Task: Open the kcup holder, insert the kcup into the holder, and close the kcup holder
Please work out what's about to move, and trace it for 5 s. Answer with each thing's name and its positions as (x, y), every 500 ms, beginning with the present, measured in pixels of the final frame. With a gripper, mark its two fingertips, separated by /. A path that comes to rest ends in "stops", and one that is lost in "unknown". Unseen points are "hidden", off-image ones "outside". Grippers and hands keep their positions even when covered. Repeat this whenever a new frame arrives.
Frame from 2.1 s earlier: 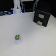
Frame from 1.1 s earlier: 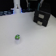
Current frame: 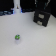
black k-cup holder drawer with gray handle: (42, 15) (42, 15) (42, 15) (42, 15) (42, 15) (42, 16) (41, 17) (41, 18) (41, 19) (41, 20) (41, 21)
white robot gripper with teal fingertips: (36, 7)/(44, 9) (37, 10)/(45, 12) (37, 12)/(45, 14) (37, 15)/(45, 17) (38, 17)/(44, 18) (38, 18)/(44, 19) (37, 20)/(43, 22) (36, 23)/(43, 25) (36, 25)/(42, 28) (35, 27)/(42, 30) (34, 27)/(42, 31)

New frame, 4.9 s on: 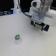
white robot gripper with teal fingertips: (34, 27)/(42, 31) (32, 28)/(41, 34) (28, 29)/(37, 37) (25, 30)/(30, 40) (22, 31)/(25, 42) (19, 33)/(20, 44) (16, 36)/(16, 47) (16, 37)/(15, 48) (16, 35)/(16, 46) (17, 37)/(16, 45) (17, 39)/(17, 43)

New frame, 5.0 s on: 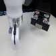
white k-cup with green lid: (18, 40) (18, 39) (19, 36) (23, 26) (31, 16) (37, 12) (41, 10) (44, 11) (44, 12) (43, 13) (43, 14)
white robot gripper with teal fingertips: (17, 39)/(17, 43) (17, 37)/(17, 42) (18, 34)/(18, 38) (23, 23)/(24, 28) (30, 13)/(33, 17) (36, 8)/(40, 12) (39, 7)/(44, 10) (42, 8)/(46, 10) (42, 9)/(47, 10) (41, 10)/(46, 12) (41, 12)/(45, 13)

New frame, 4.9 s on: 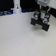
white k-cup with green lid: (43, 14) (43, 13) (42, 13) (42, 14) (42, 15) (41, 16) (41, 17) (41, 17) stops
white robot gripper with teal fingertips: (41, 12)/(45, 14) (41, 10)/(46, 12) (40, 10)/(45, 12) (40, 11)/(44, 13) (40, 12)/(44, 14) (39, 14)/(44, 15) (39, 15)/(44, 17) (39, 14)/(46, 16) (38, 13)/(47, 15) (37, 14)/(47, 16) (36, 18)/(46, 20)

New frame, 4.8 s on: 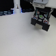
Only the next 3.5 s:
black k-cup holder drawer with gray handle: (41, 21) (41, 21) (41, 21) (41, 20) (41, 20) (41, 18) (42, 16) (42, 15)
white robot gripper with teal fingertips: (36, 16)/(46, 19) (36, 21)/(46, 23) (35, 26)/(45, 27) (35, 30)/(45, 31) (37, 29)/(45, 28) (39, 25)/(46, 25) (40, 21)/(46, 20) (41, 19)/(46, 18)

